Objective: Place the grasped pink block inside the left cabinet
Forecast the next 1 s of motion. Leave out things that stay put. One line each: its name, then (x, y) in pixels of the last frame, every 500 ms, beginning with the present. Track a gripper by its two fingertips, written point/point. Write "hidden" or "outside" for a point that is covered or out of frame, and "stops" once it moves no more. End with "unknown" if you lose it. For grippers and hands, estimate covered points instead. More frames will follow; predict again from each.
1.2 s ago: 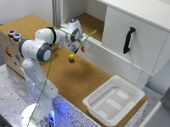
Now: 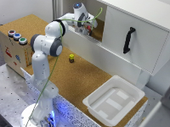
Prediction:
gripper: (91, 27)/(88, 26) (91, 26)/(84, 24) (87, 27)/(80, 25)

